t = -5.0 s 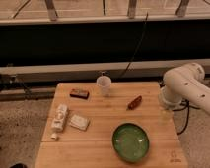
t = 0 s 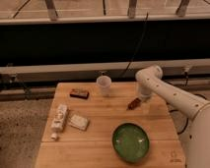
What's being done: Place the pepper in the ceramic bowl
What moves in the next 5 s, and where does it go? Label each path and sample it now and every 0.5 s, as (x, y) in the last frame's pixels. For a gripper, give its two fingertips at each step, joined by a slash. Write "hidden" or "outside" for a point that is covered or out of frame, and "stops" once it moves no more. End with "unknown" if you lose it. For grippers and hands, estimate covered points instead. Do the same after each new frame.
robot's right gripper: (144, 111)/(135, 95) (143, 111)/(134, 95) (142, 111)/(133, 95) (142, 111)/(133, 95) (141, 110)/(131, 95) (140, 110)/(131, 95) (140, 110)/(130, 95) (139, 110)/(130, 95) stops

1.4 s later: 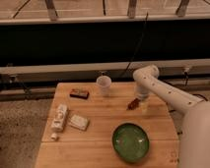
robot's right gripper: (142, 111)/(133, 95) (141, 111)/(132, 95) (140, 110)/(131, 95) (140, 110)/(130, 95) (139, 110)/(130, 95) (139, 110)/(129, 95) (138, 110)/(129, 95) (138, 111)/(129, 96) (139, 110)/(129, 95) (141, 109)/(131, 94) (142, 109)/(133, 96)

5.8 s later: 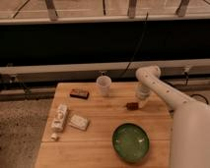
red pepper: (135, 106) (135, 106) (135, 103) (136, 103) (136, 106) (136, 110) (136, 115) (134, 119) (132, 124) (131, 127) (131, 128)
robot's right gripper: (137, 103)/(137, 102) (138, 103)/(137, 102) (139, 102)/(138, 101) (139, 102)/(139, 101) (140, 105)/(139, 104) (140, 108)/(139, 107) (140, 112)/(139, 111) (139, 117)/(138, 116) (136, 121)/(135, 120) (135, 124)/(134, 123) (135, 126)/(132, 124)

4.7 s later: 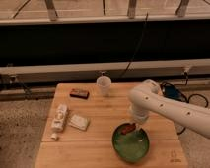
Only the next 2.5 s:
red pepper: (131, 128) (131, 129) (131, 130) (132, 135) (133, 142) (133, 146)
robot's right gripper: (135, 124)/(133, 123) (135, 126)/(132, 124) (138, 130)/(129, 122) (139, 131)/(128, 122) (144, 135)/(125, 118) (144, 134)/(125, 118)

